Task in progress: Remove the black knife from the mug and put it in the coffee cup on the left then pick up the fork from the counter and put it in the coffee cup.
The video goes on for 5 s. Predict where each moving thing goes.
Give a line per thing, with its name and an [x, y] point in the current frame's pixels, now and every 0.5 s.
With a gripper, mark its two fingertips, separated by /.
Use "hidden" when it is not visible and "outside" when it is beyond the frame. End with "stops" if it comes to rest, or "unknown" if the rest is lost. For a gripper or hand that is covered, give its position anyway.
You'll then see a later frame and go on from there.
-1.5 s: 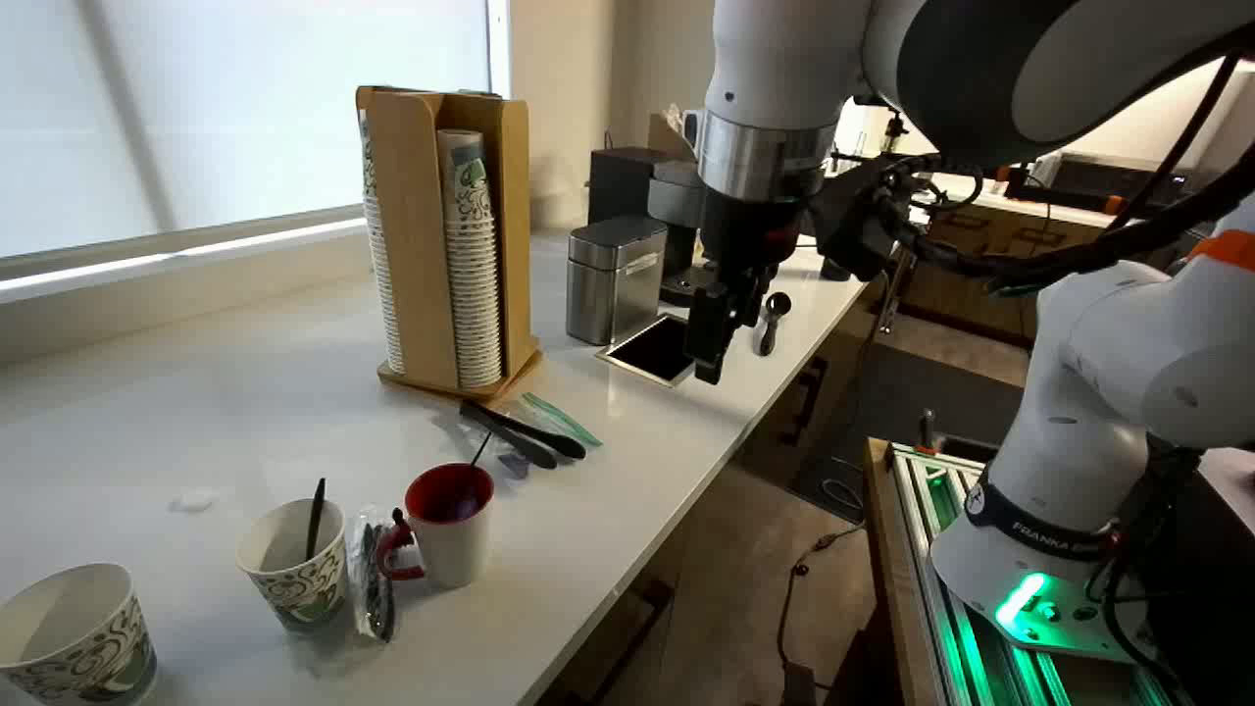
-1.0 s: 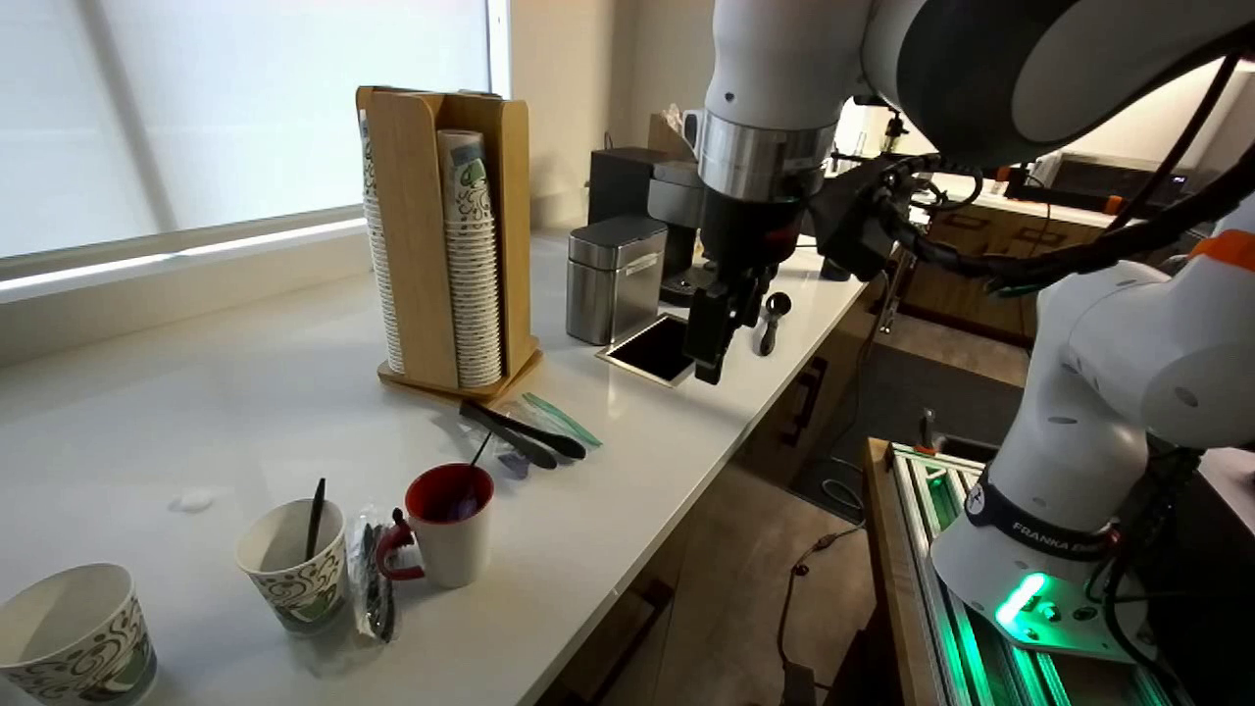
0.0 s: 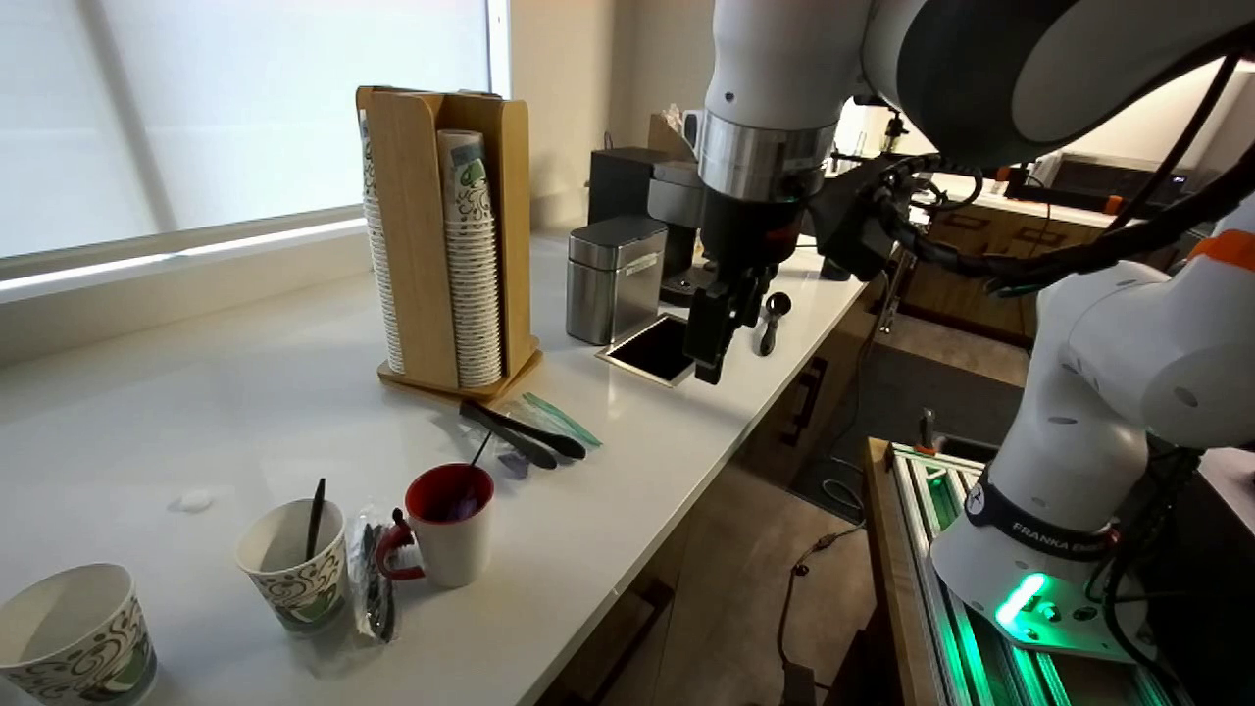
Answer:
gripper: [742, 323]/[708, 375] [742, 323]/[708, 375] [737, 318]/[701, 369] [689, 310]/[640, 347] [653, 316]/[595, 348] [597, 337]/[524, 345] [571, 345]/[497, 346] [551, 353]/[476, 352] [541, 380]/[463, 384] stops

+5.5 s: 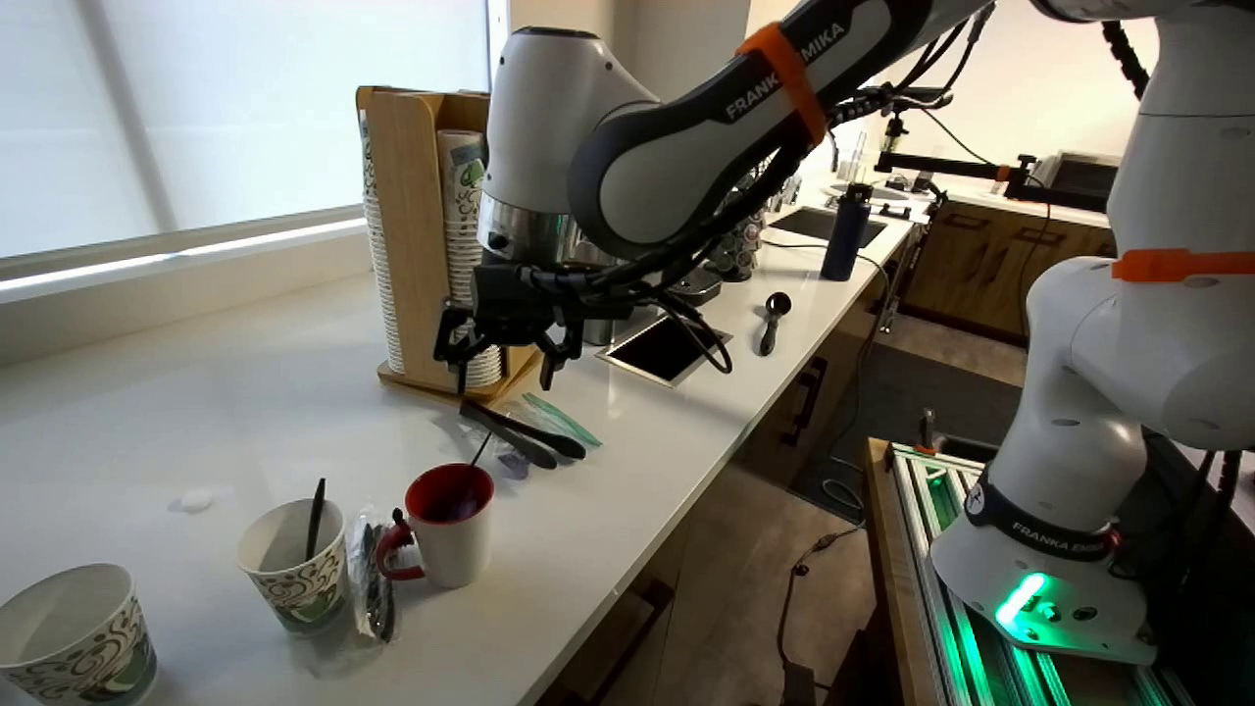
gripper: [541, 385]/[464, 389] [541, 385]/[464, 389] [528, 394]/[450, 397] [523, 415]/[443, 420] [523, 415]/[443, 420] [523, 415]/[443, 420] [523, 415]/[443, 420] [523, 415]/[443, 420] [517, 422]/[437, 426] [509, 433]/[443, 436] [487, 445]/[468, 446]

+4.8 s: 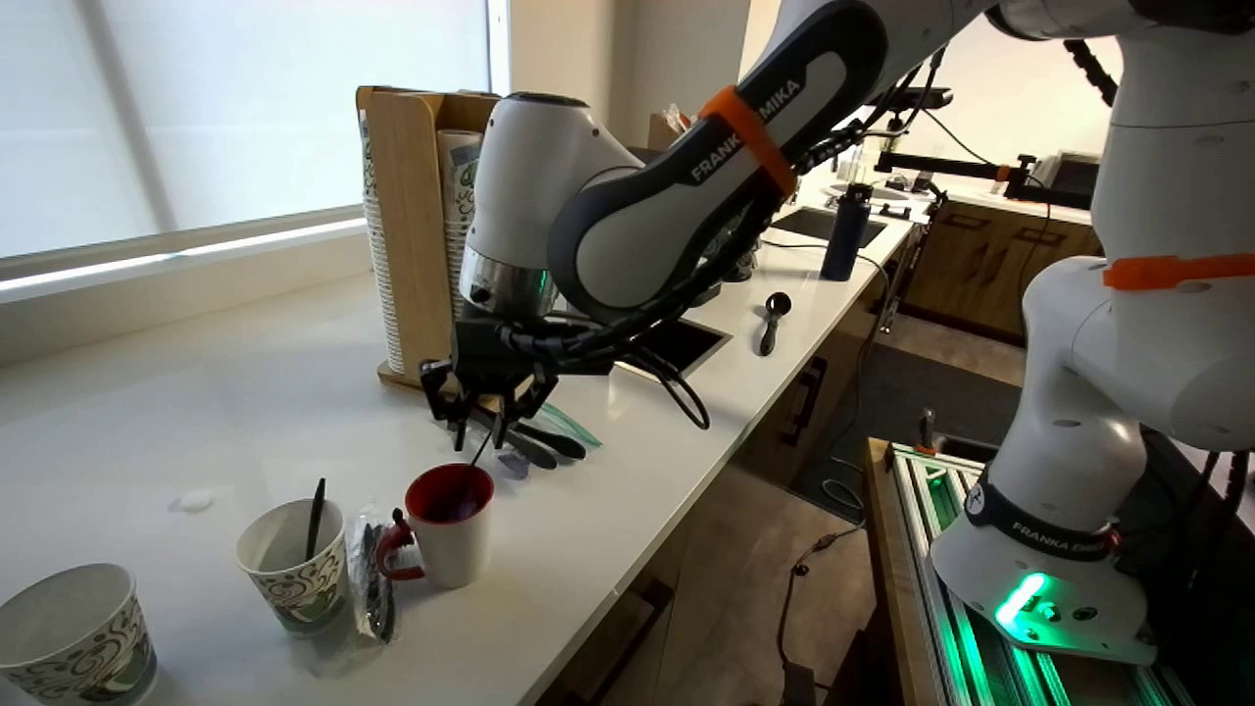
black plastic knife: [463, 492] [457, 478] [451, 463] [437, 394] [439, 392] [398, 388] [342, 408] [291, 429] [294, 447] [304, 469] [298, 513]
gripper: [496, 442]/[458, 444] [478, 445]/[475, 446] [466, 412]/[463, 413] [457, 340]/[454, 340] [460, 339]/[457, 339] [411, 309]/[408, 309] [300, 329]/[297, 329] [314, 361]/[310, 361] [318, 382]/[314, 382] [310, 398]/[302, 400] [342, 382]/[276, 398]

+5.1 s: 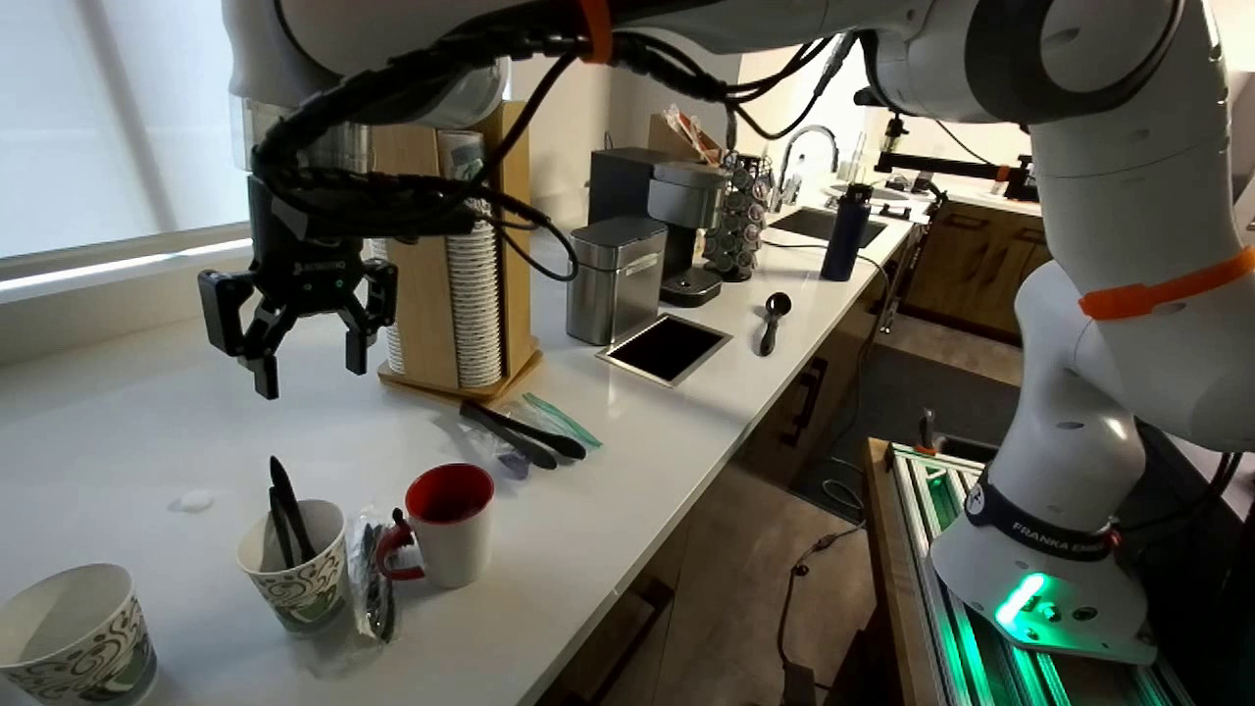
gripper: [354, 370]/[275, 392] [397, 352]/[310, 393] [402, 352]/[317, 394] [406, 365]/[326, 419] [441, 381]/[399, 460] [423, 371]/[390, 449] [406, 419]/[398, 502] [410, 419]/[403, 501] [407, 423]/[407, 505] [402, 438]/[404, 518] [381, 453]/[382, 519]

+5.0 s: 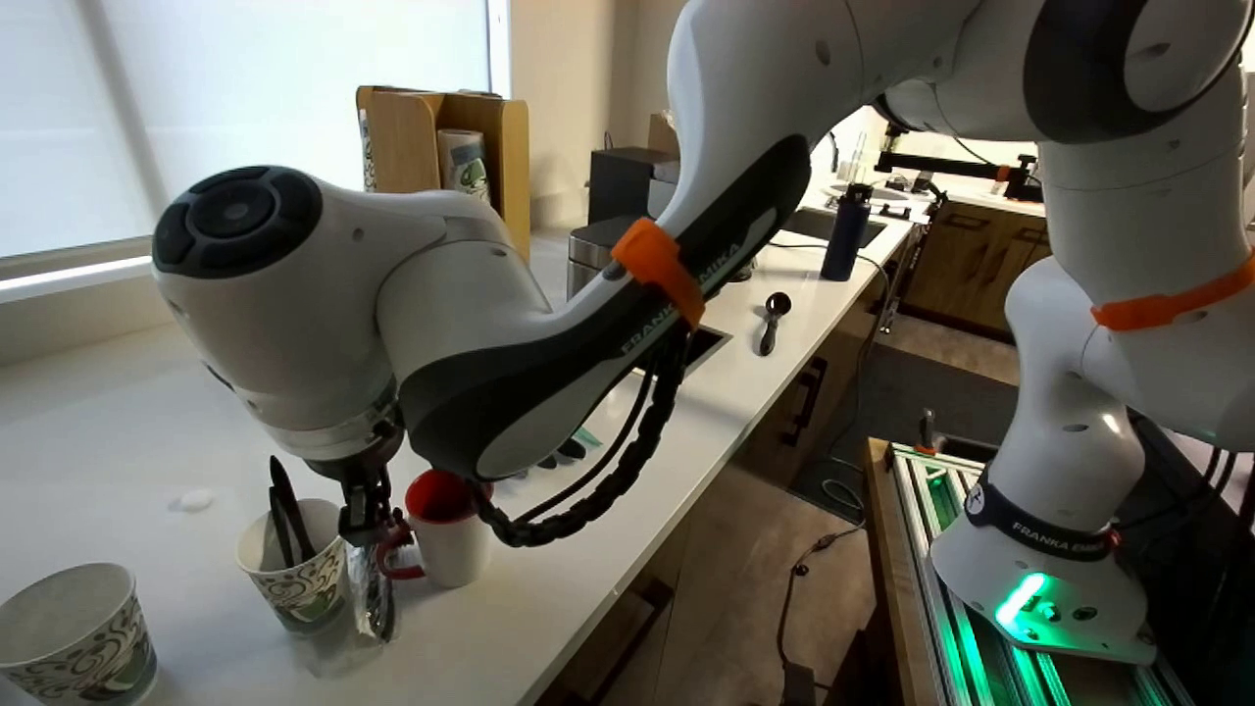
black plastic fork: [396, 537] [396, 537] [396, 537] [396, 537] [396, 537] [396, 539] [394, 500] [384, 429] [320, 422] [314, 442] [310, 462]
gripper: [381, 453]/[382, 519] [369, 463]/[370, 522] [370, 466]/[371, 522] [373, 479]/[376, 537] [391, 485]/[393, 530] [398, 500]/[398, 504] [398, 467]/[398, 472] [387, 390]/[387, 394] [333, 378]/[332, 383] [320, 407]/[319, 411] [323, 415]/[323, 419]

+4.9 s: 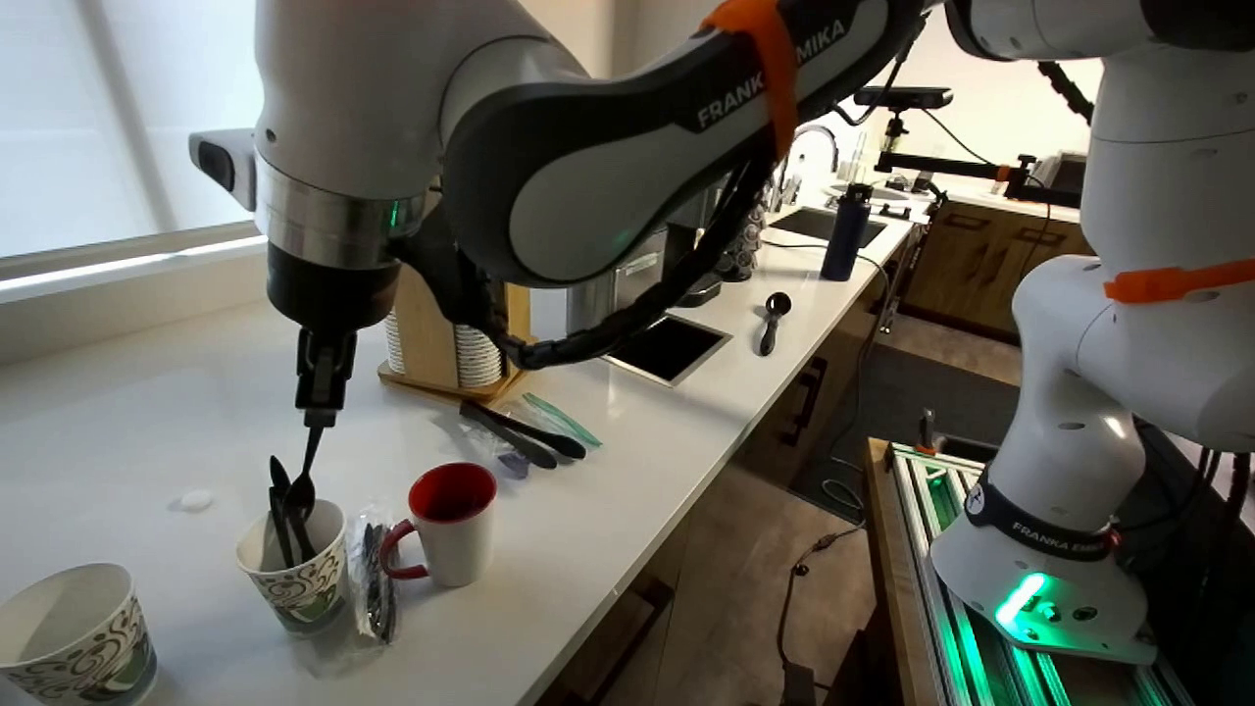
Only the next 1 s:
black plastic fork: [310, 459] [309, 479] [308, 500]

